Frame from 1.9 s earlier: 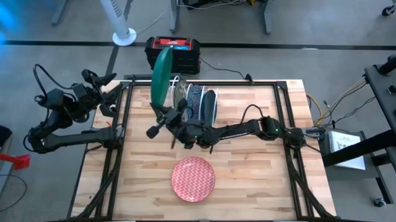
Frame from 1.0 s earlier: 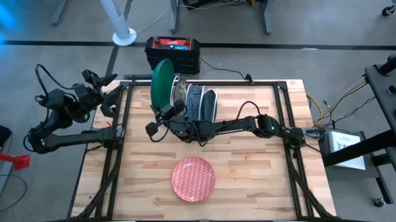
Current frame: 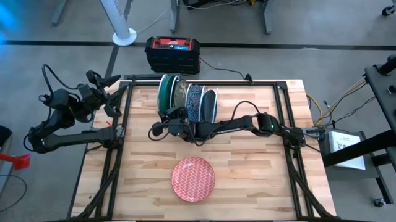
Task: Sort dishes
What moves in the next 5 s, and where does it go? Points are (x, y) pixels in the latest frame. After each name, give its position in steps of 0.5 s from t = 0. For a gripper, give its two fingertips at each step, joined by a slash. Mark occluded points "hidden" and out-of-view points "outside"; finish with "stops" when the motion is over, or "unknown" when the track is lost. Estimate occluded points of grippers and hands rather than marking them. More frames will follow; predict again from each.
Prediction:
robot's left gripper: (124, 76)/(129, 86) (124, 76)/(129, 86) (124, 76)/(129, 86) (124, 76)/(129, 86) (125, 77)/(130, 86) (150, 102)/(150, 113) (156, 127)/(153, 135) (161, 138)/(161, 145) (171, 146)/(171, 152) (179, 147)/(179, 153) (183, 148)/(183, 154)
robot's right gripper: (159, 111)/(159, 111) (157, 113)/(159, 111) (154, 120)/(161, 116) (156, 124)/(164, 119) (165, 158)/(172, 151) (189, 182)/(193, 173) (212, 172)/(218, 164) (199, 180)/(202, 172) (195, 194)/(197, 186) (193, 201)/(194, 191) (197, 207)/(198, 194)

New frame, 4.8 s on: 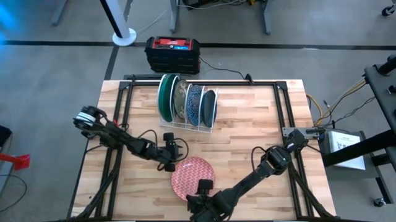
red patterned plate: (193, 179) (193, 177) (193, 176) (194, 176) (194, 175) (199, 172) (204, 163) (209, 158) (211, 164) (201, 142) (189, 120)
robot's left gripper: (182, 148)/(182, 154) (183, 149)/(183, 155) (184, 152)/(184, 158) (183, 153)/(182, 159) (182, 153)/(182, 159) (182, 154)/(182, 160) (183, 160)/(182, 163) (181, 160)/(181, 162) (174, 154)/(174, 156) (168, 141)/(168, 143) (152, 116)/(153, 118)
robot's right gripper: (194, 207)/(196, 195) (197, 201)/(198, 189) (197, 194)/(198, 184) (197, 191)/(197, 182) (197, 191)/(197, 182) (196, 185)/(197, 177) (196, 178)/(197, 172) (199, 169)/(200, 169) (203, 166)/(203, 166) (196, 149)/(196, 149) (189, 127)/(189, 127)

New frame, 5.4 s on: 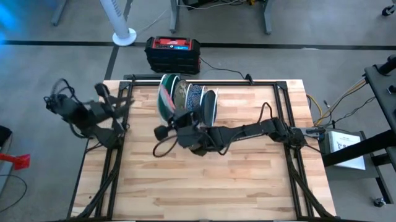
red patterned plate: (168, 103) (169, 94) (172, 91) (173, 94) (174, 97) (175, 101) (176, 103) (172, 104) (172, 103) (172, 102) (173, 99)
robot's left gripper: (137, 101)/(138, 103) (123, 90)/(124, 93) (126, 93)/(127, 95) (127, 94)/(128, 96) (128, 94)/(129, 97) (130, 96)/(131, 98) stops
robot's right gripper: (167, 108)/(167, 108) (169, 94)/(169, 94) (172, 89)/(172, 89) (173, 92)/(173, 92) (174, 95)/(174, 95) (175, 99)/(175, 99) (176, 100)/(176, 100) (169, 101)/(169, 101) stops

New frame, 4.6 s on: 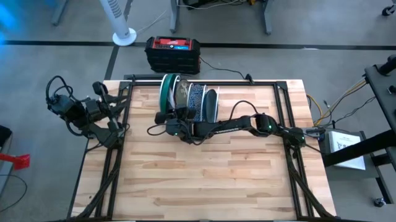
red patterned plate: (173, 102) (173, 99) (174, 96) stops
robot's left gripper: (131, 98)/(132, 100) (131, 98)/(132, 100) (132, 98)/(133, 101) (137, 109)/(138, 111) (155, 135)/(155, 137) (159, 119)/(160, 121) (161, 115)/(162, 117) stops
robot's right gripper: (169, 101)/(170, 101) (168, 101)/(170, 101) (165, 108)/(167, 107) (157, 126)/(159, 125) (160, 140)/(161, 137) (192, 124)/(193, 123) (214, 116)/(214, 116) (214, 114)/(214, 114) (214, 111)/(214, 111) (216, 105)/(216, 105) (217, 108)/(217, 108)

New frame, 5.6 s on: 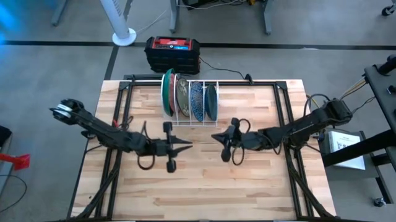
olive floral plate: (184, 97) (184, 97) (184, 97) (184, 97) (184, 97) (184, 97) (179, 102) (180, 106) stops
blue patterned plate: (197, 101) (197, 101) (197, 101) (197, 101) (197, 101) (197, 101) (191, 108) (190, 114) stops
dark teal plate: (211, 103) (211, 103) (211, 103) (211, 103) (211, 103) (211, 103) (207, 118) (211, 134) (217, 139) stops
white wire dish rack: (190, 103) (190, 103) (190, 103) (190, 103) (190, 103) (190, 103) (184, 107) (184, 112) stops
robot's left gripper: (190, 144)/(190, 146) (213, 145)/(213, 147) (195, 141)/(195, 143) (181, 130)/(181, 132) (181, 120)/(181, 122) (178, 118)/(178, 119) (155, 86)/(156, 87) (152, 89)/(154, 90) (154, 89)/(155, 90) (152, 89)/(153, 90) (143, 84)/(145, 85)
robot's right gripper: (212, 135)/(212, 135) (208, 143)/(208, 143) (242, 138)/(242, 138) (251, 131)/(251, 131) (265, 113)/(265, 113) (287, 120)/(287, 120) (275, 124)/(275, 124) (270, 122)/(270, 122) (266, 119)/(266, 119) (262, 117)/(262, 117) (257, 117)/(257, 117)

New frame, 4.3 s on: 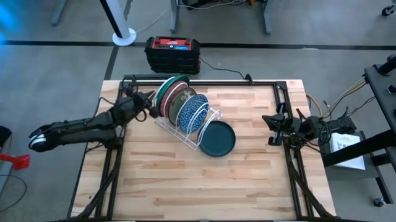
olive floral plate: (183, 107) (183, 107) (183, 107) (183, 106) (183, 106) (183, 104) (184, 103) (184, 102) (184, 101) (182, 100) (179, 99)
blue patterned plate: (193, 114) (193, 114) (193, 114) (193, 114) (193, 113) (194, 111) (196, 109) (196, 109) (197, 108) (195, 106) (194, 104)
dark teal plate: (217, 139) (217, 139) (217, 139) (217, 139) (218, 139) (222, 139) (227, 139) stops
white wire dish rack: (187, 114) (187, 114) (187, 114) (187, 114) (187, 113) (187, 111) (188, 109) (188, 109) (189, 108) (187, 107) (185, 105)
robot's left gripper: (155, 91)/(156, 92) (142, 84)/(144, 84) (140, 87)/(141, 88) (139, 89)/(140, 90) (135, 90)/(136, 90) (137, 91)/(138, 92) (138, 92)/(140, 93) (141, 94)/(142, 95) (142, 94)/(143, 95) (142, 94)/(143, 95) (145, 95)/(146, 96)
robot's right gripper: (262, 117)/(262, 117) (261, 117)/(261, 117) (247, 121)/(247, 121) (224, 118)/(224, 118) (217, 112)/(217, 112) (220, 100)/(220, 100) (220, 92)/(220, 92) (225, 94)/(225, 94) (218, 98)/(218, 98) (218, 91)/(218, 91) (214, 90)/(214, 90)

